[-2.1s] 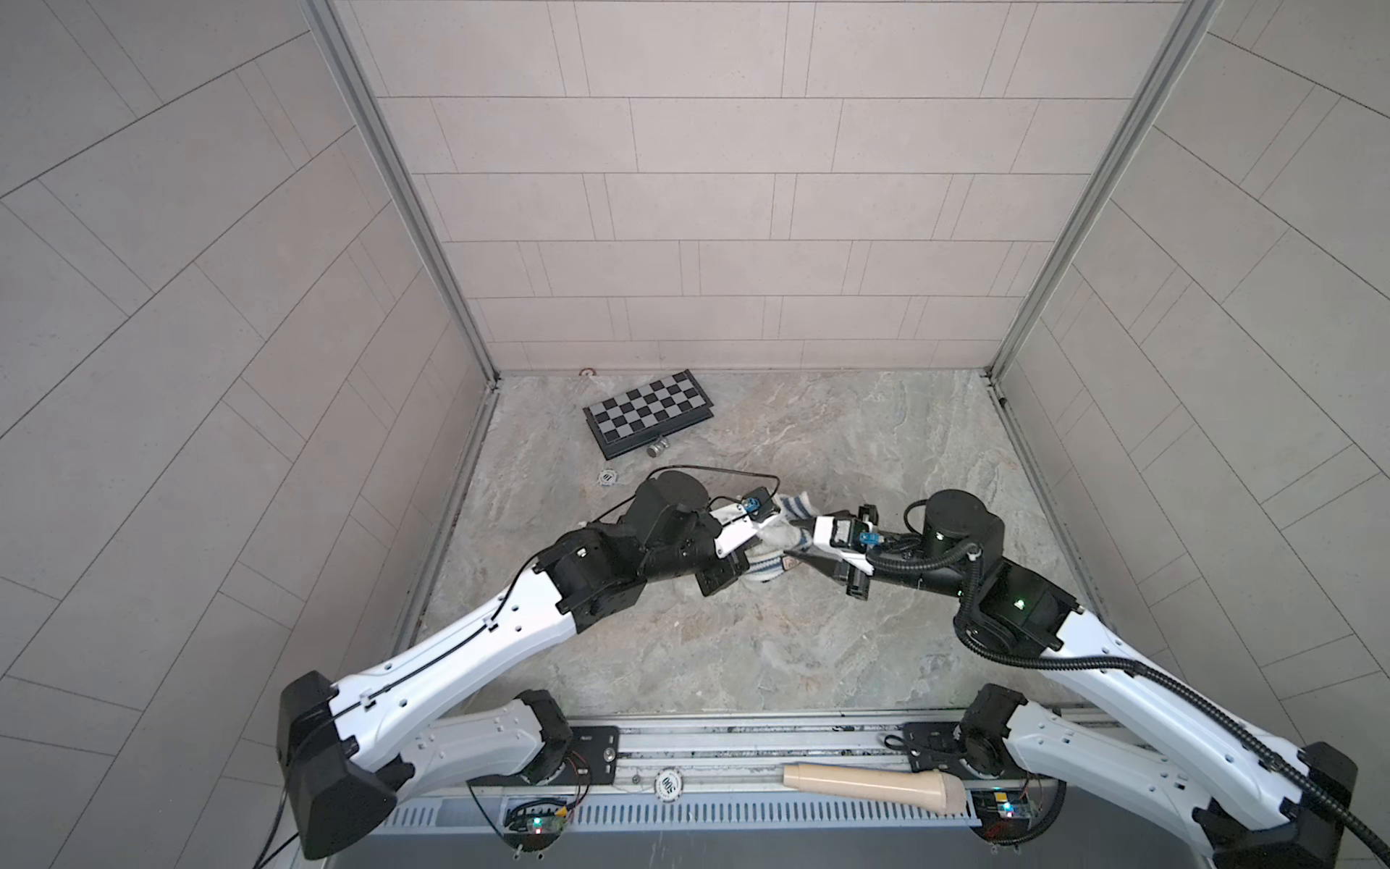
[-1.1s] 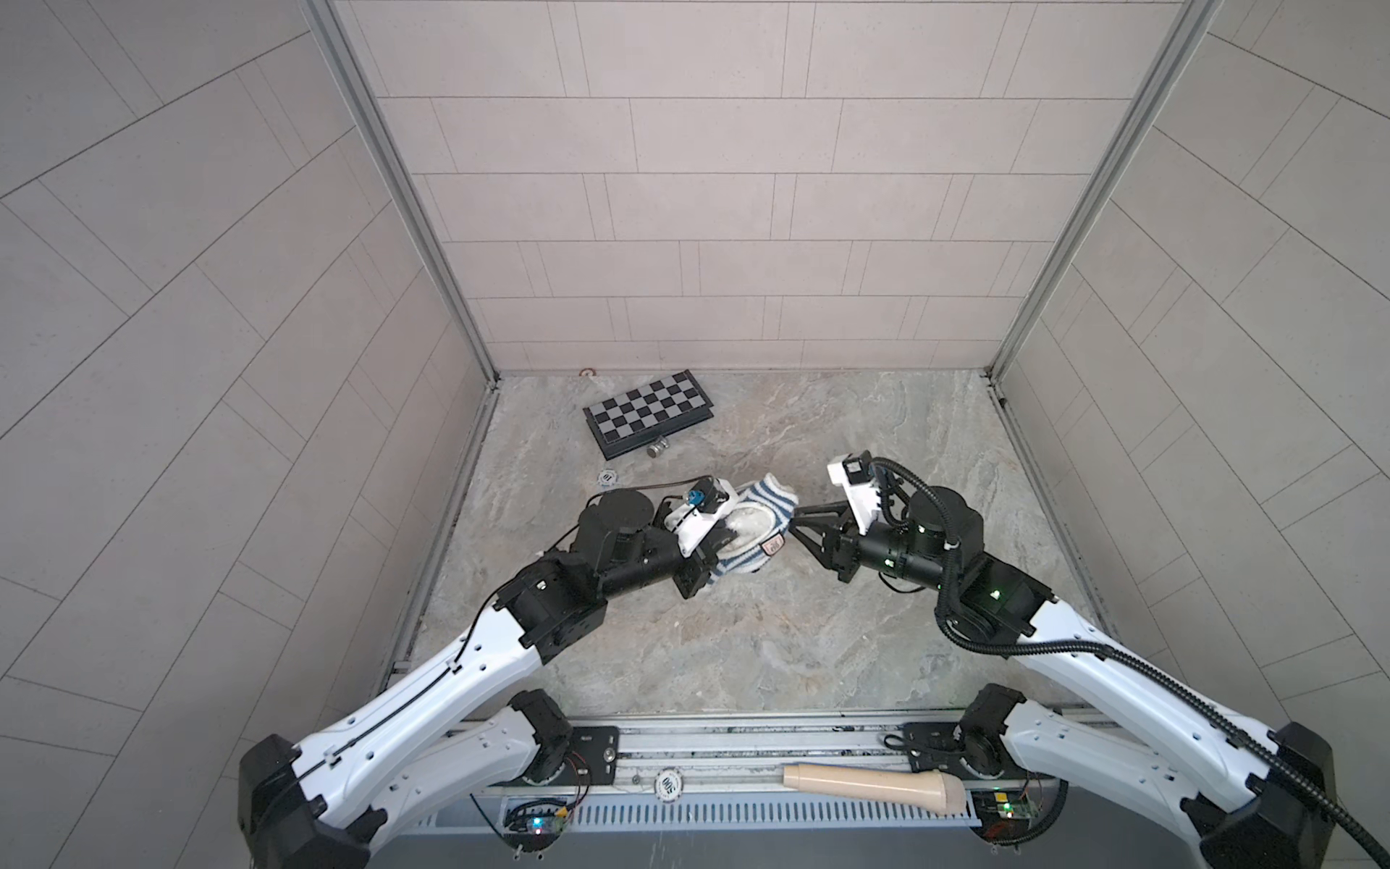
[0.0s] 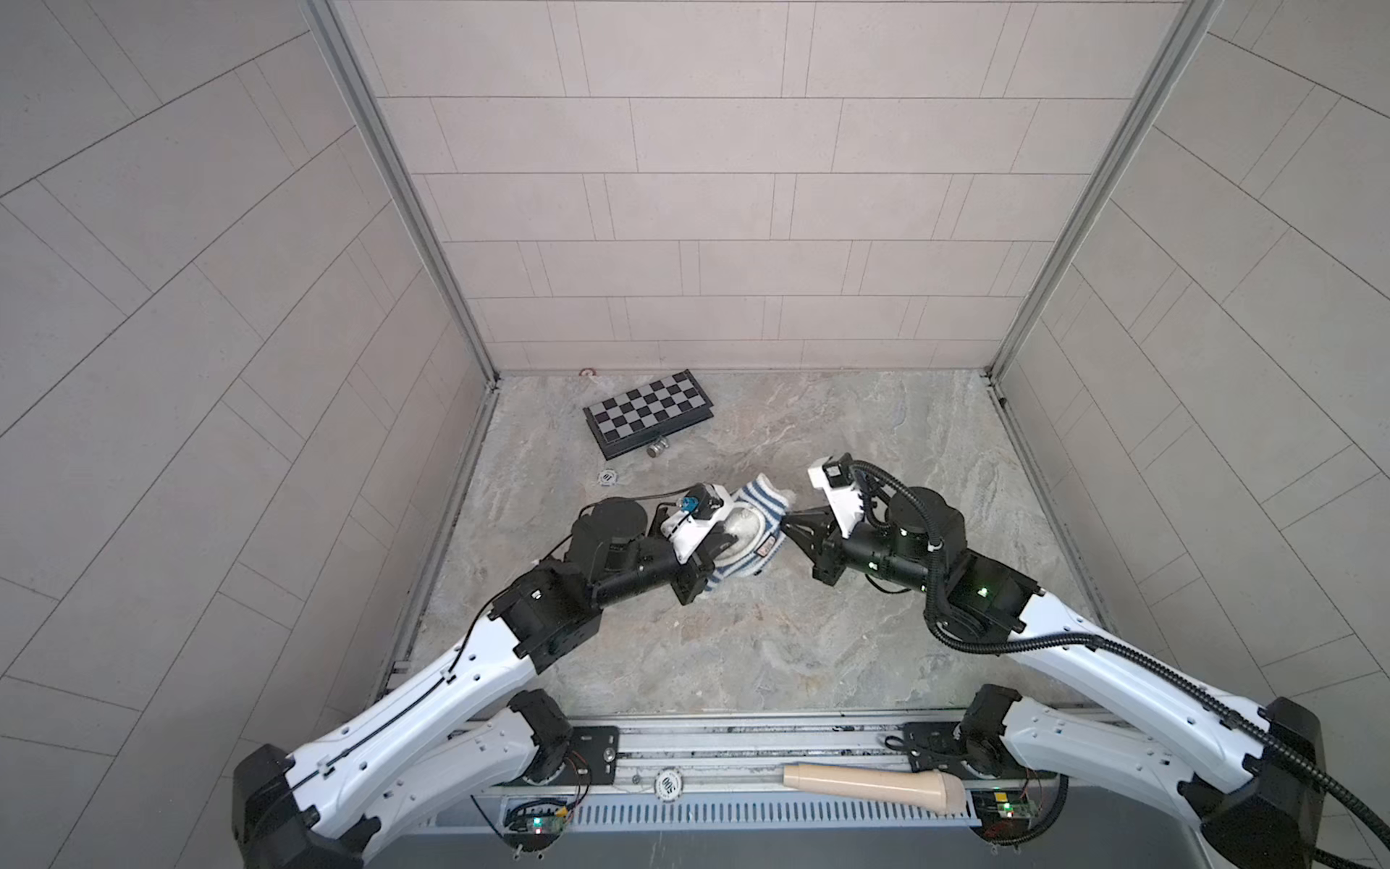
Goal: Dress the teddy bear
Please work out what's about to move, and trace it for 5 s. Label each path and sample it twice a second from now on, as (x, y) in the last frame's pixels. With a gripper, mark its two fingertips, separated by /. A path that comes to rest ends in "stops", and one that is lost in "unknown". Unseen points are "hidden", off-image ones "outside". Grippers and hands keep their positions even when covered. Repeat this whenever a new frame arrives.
right gripper: (778, 524)/(782, 517) (787, 514)/(789, 507) (790, 511)/(792, 505) (780, 520)/(782, 515) (774, 527)/(776, 522) (772, 543)/(774, 537) (782, 561)/(787, 546) (804, 562)/(819, 526) (763, 553)/(773, 505) (745, 543)/(751, 505) (745, 540)/(750, 519)

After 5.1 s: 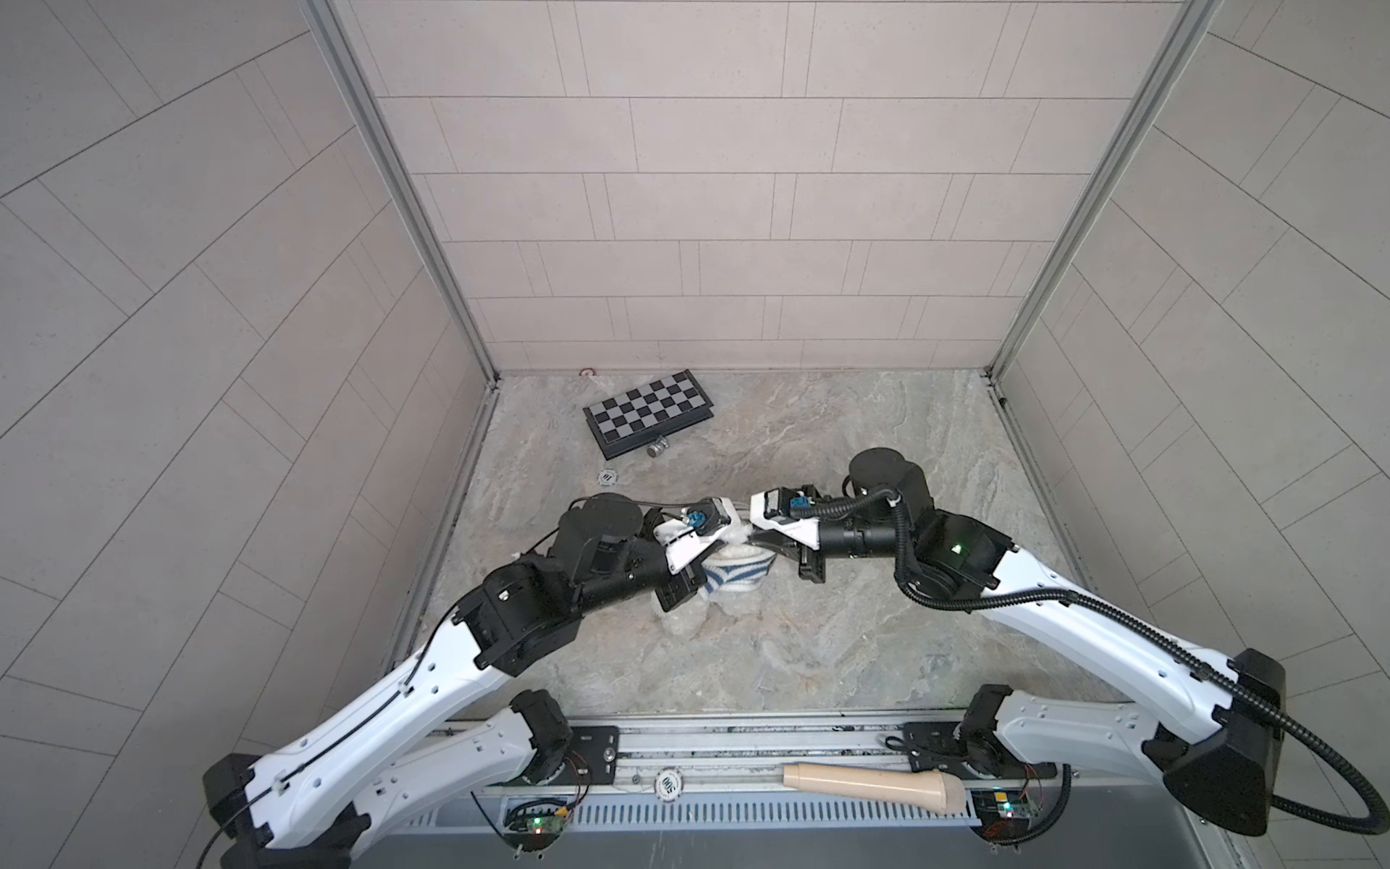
white teddy bear: (721, 547) (729, 537) (734, 524) (734, 519) (738, 517) (743, 515) (750, 512) (758, 511) (758, 513) (759, 514) (763, 526)
blue and white striped sweater: (736, 552) (749, 532) (754, 510) (751, 506) (755, 503) (761, 501) (764, 502) (764, 506) (762, 513) (763, 513) (768, 526)
left gripper: (723, 543)/(719, 532) (728, 532)/(714, 505) (702, 513)/(698, 502) (713, 525)/(705, 506) (720, 522)/(712, 506) (722, 523)/(714, 507) (718, 520)/(711, 508) (704, 511)/(702, 506) (697, 511)/(695, 506) (699, 512)/(697, 507) (697, 527)/(685, 513)
right gripper: (745, 539)/(749, 521) (764, 525)/(769, 515) (778, 506)/(782, 499) (778, 500)/(782, 495) (781, 500)/(785, 494) (787, 500)/(791, 493) (792, 502)/(797, 496) (797, 506)/(801, 502) stops

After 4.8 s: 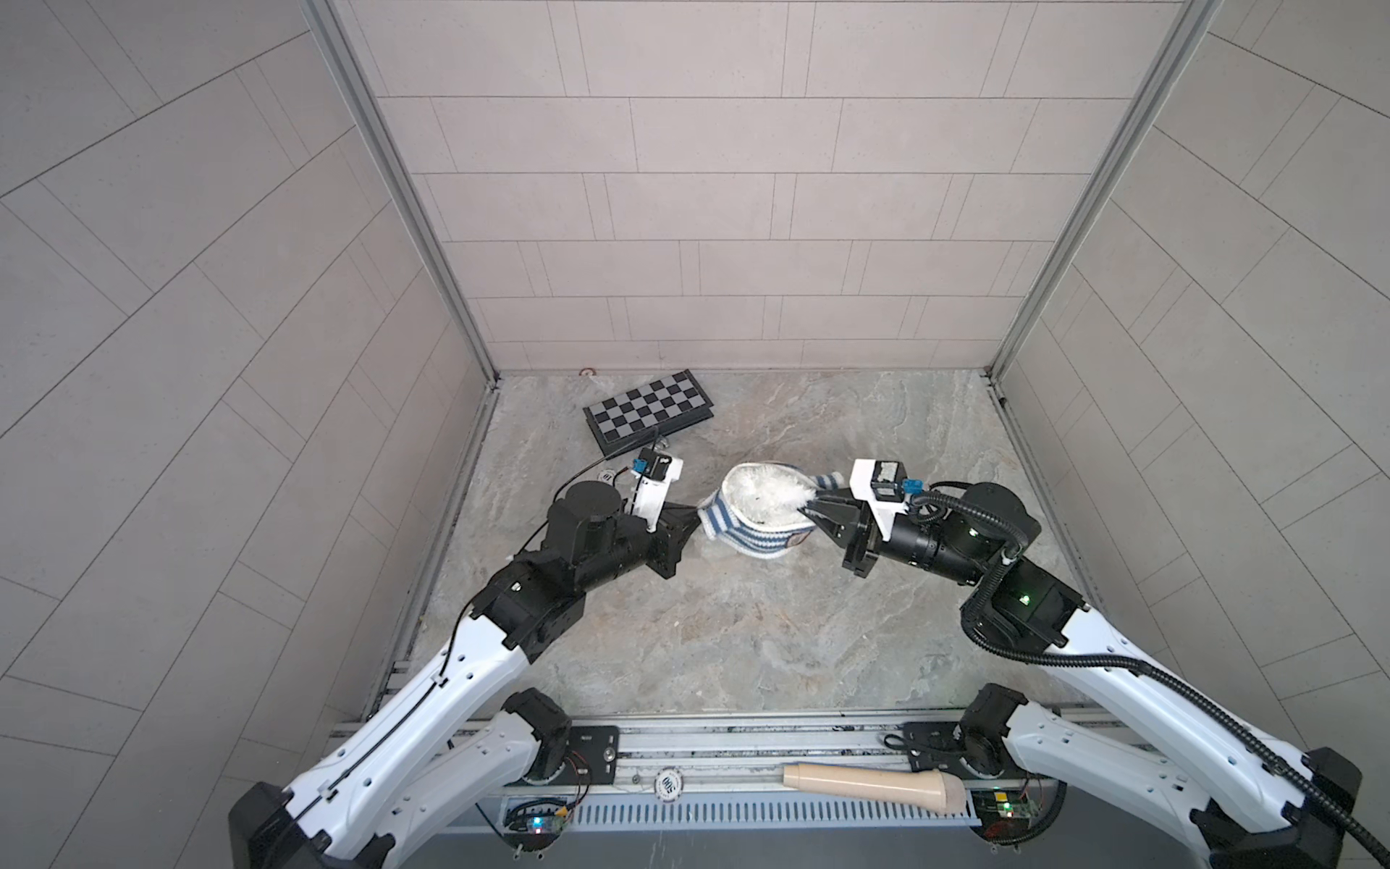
white teddy bear: (760, 515) (767, 543) (769, 541) (769, 541) (766, 537) (759, 528) (753, 529) (751, 530) (748, 530) (744, 532) (738, 534)
blue and white striped sweater: (764, 513) (773, 545) (776, 551) (777, 554) (774, 547) (770, 529) (764, 531) (762, 532) (757, 535) stops
left gripper: (702, 515)/(699, 508) (691, 545)/(662, 519) (747, 541)/(720, 492) (779, 537)/(764, 501) (771, 527)/(763, 514) (753, 519)/(748, 511) (742, 522)/(738, 516) (741, 524)/(736, 517) stops
right gripper: (797, 511)/(801, 504) (801, 517)/(806, 511) (794, 521)/(799, 513) (793, 524)/(797, 515) (799, 522)/(807, 507) (814, 512)/(831, 488) (813, 505)/(828, 491) (797, 520)/(806, 504) (783, 530)/(791, 511) (775, 532)/(782, 512) (770, 536)/(776, 514)

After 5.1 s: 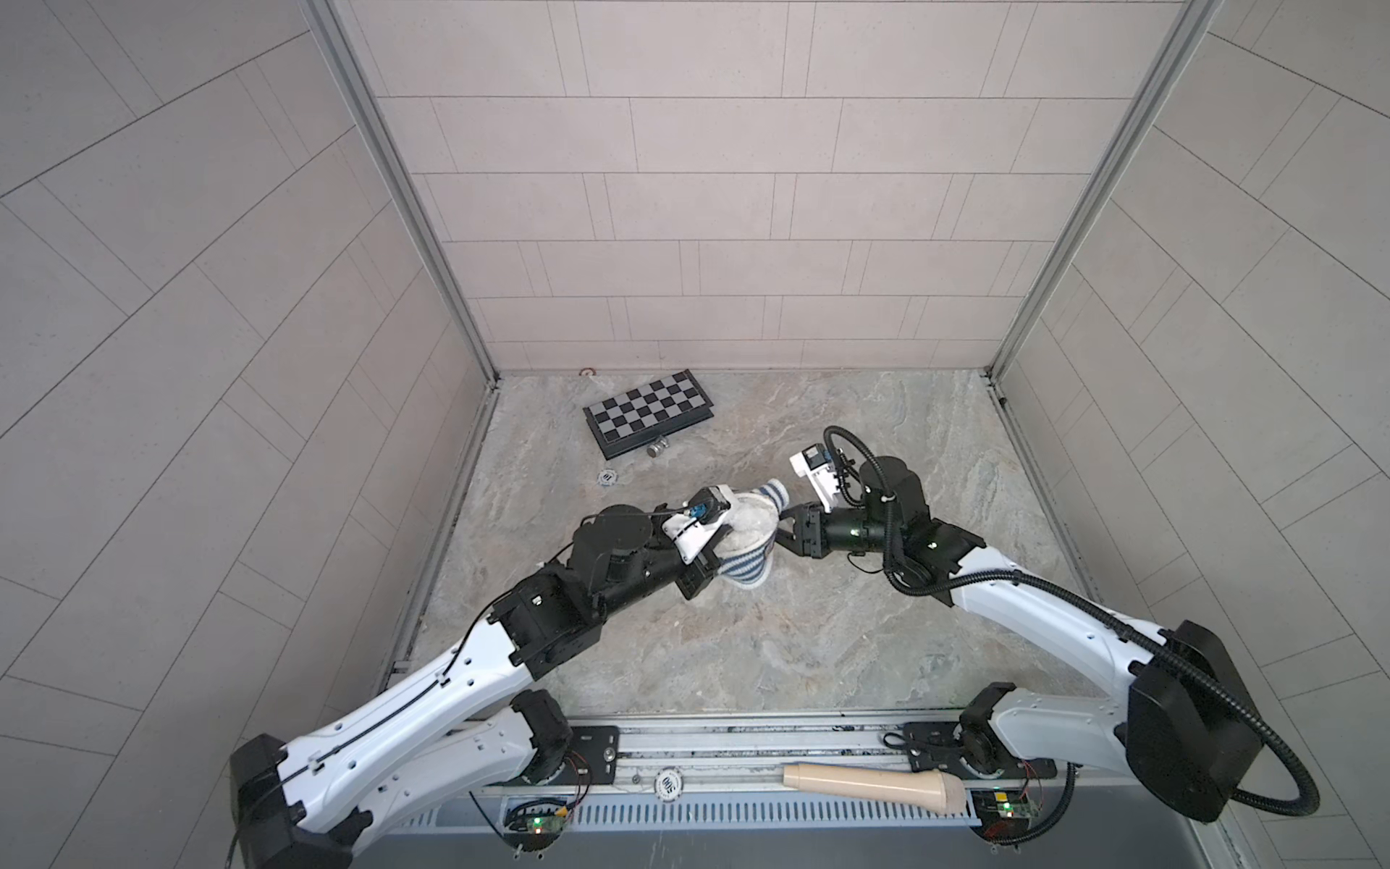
white teddy bear: (736, 534) (722, 533) (716, 533) (715, 536) (717, 543) (720, 550) (725, 554) (730, 561) stops
blue and white striped sweater: (747, 537) (735, 527) (728, 524) (729, 528) (734, 538) (738, 548) (737, 555) (736, 568) stops
left gripper: (732, 530)/(728, 524) (718, 522)/(714, 517) (712, 522)/(708, 518) (709, 526)/(705, 522) (709, 540)/(704, 535) (710, 557)/(706, 551) stops
right gripper: (769, 537)/(775, 515) (759, 535)/(765, 518) (756, 533)/(760, 518) (765, 526)/(767, 521) (782, 526)/(783, 521) (793, 531)/(793, 525) (791, 539)/(793, 531) (790, 550)/(800, 522) (791, 551)/(801, 522) (792, 546)/(797, 531) (798, 539)/(800, 532)

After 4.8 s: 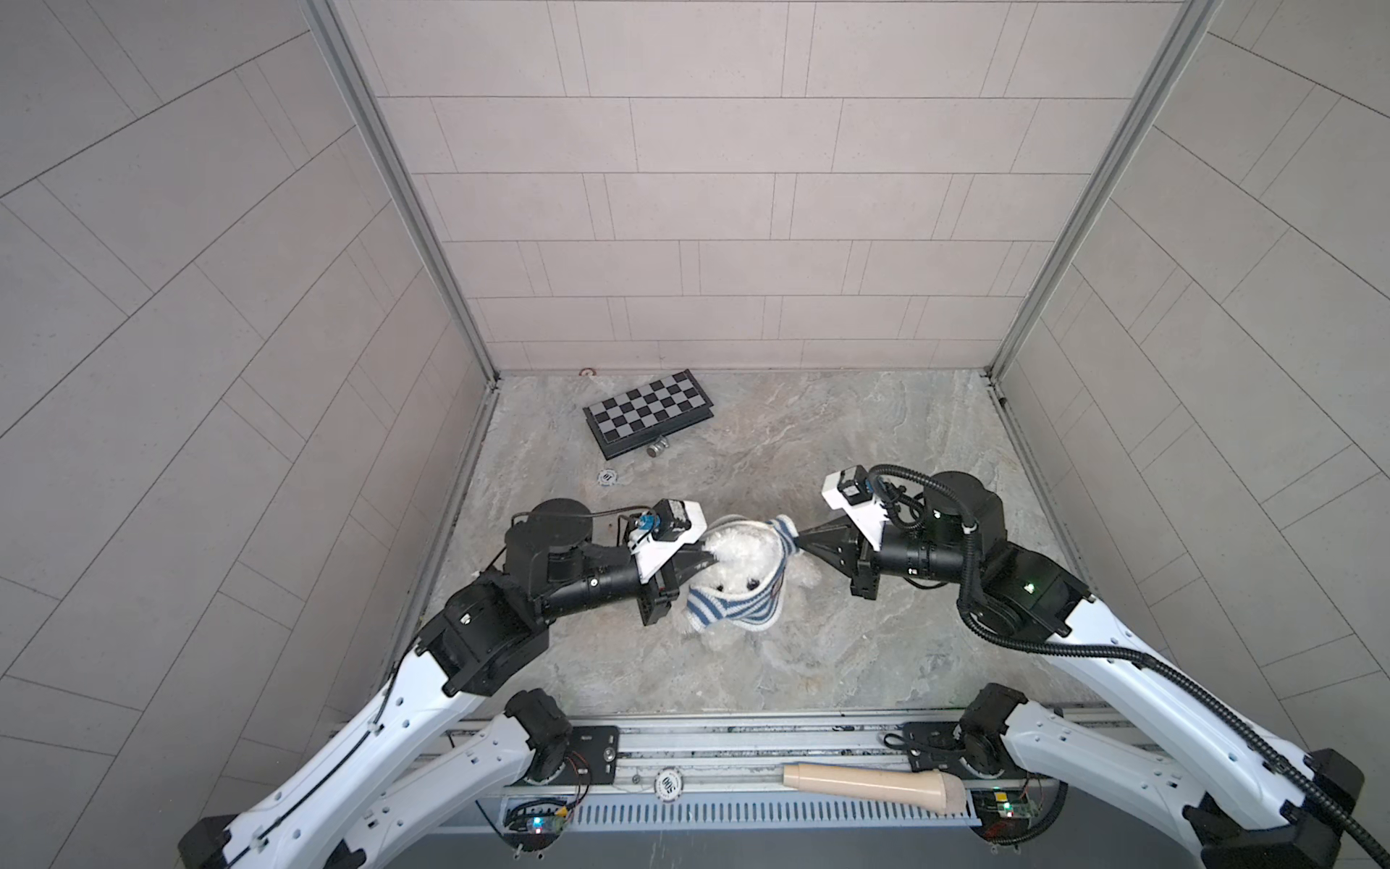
white teddy bear: (736, 567) (743, 567) (743, 563) (736, 534) (741, 521) (741, 516) (737, 515) (734, 516) (732, 507) (726, 494) (719, 492)
blue and white striped sweater: (741, 578) (745, 574) (734, 571) (738, 535) (744, 526) (741, 526) (739, 532) (738, 538) (739, 531) (738, 518) (732, 516)
left gripper: (715, 558)/(710, 554) (710, 550)/(706, 545) (706, 534)/(702, 530) (706, 507)/(702, 503) (716, 498)/(712, 494) (719, 498)/(715, 493) (715, 496)/(711, 492) (710, 494)/(705, 489) (703, 484)/(699, 481) (697, 474)/(693, 471) (692, 471)/(688, 467)
right gripper: (793, 543)/(795, 537) (806, 532)/(808, 526) (804, 539)/(808, 530) (782, 575)/(797, 537) (757, 560)/(779, 527) (762, 542)/(770, 531) (768, 544)/(773, 538) (769, 549)/(774, 544) (765, 564)/(773, 547) (750, 573)/(768, 545) (728, 564)/(755, 538)

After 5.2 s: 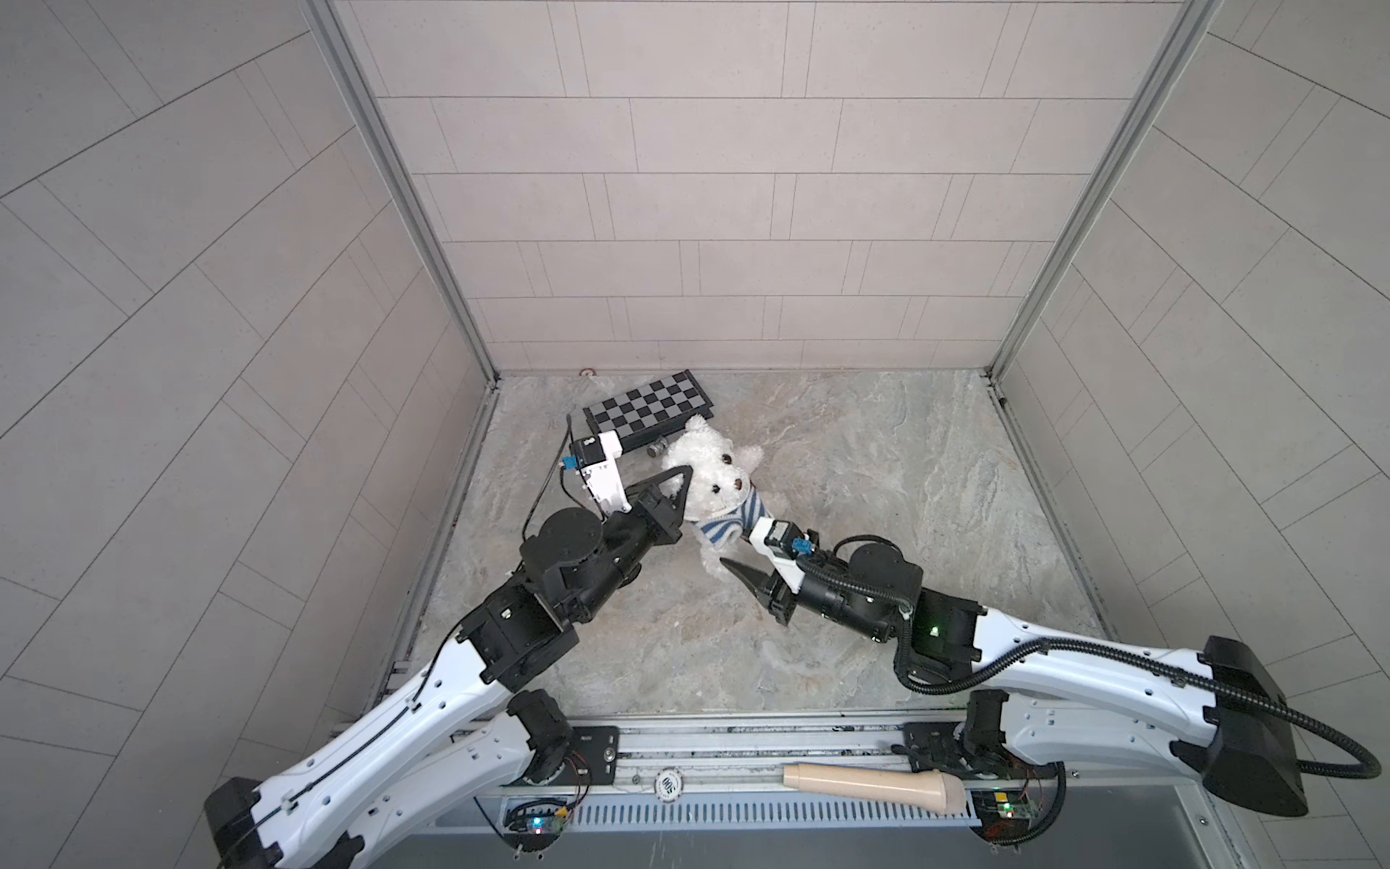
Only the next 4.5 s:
white teddy bear: (717, 491) (718, 493) (719, 493) (721, 499) (720, 496) (715, 507) (714, 550) (719, 566) (716, 572) (723, 581)
blue and white striped sweater: (730, 515) (728, 517) (732, 519) (735, 529) (732, 529) (719, 537) (714, 577) (718, 594) (716, 587) (724, 581)
left gripper: (691, 469)/(686, 465) (694, 471)/(690, 467) (695, 471)/(691, 467) (695, 477)/(691, 472) (696, 475)/(691, 471) (706, 478)/(701, 473) (720, 516)/(713, 509) (730, 541)/(723, 533) (734, 553)/(728, 528) (720, 536)/(715, 515)
right gripper: (719, 561)/(749, 534) (724, 543)/(736, 533) (732, 552)/(738, 545) (739, 573)/(746, 566) (745, 584)/(754, 570) (750, 588)/(765, 553) (754, 563)/(772, 509) (745, 552)/(755, 512) (753, 562)/(756, 547) (771, 590)/(772, 577)

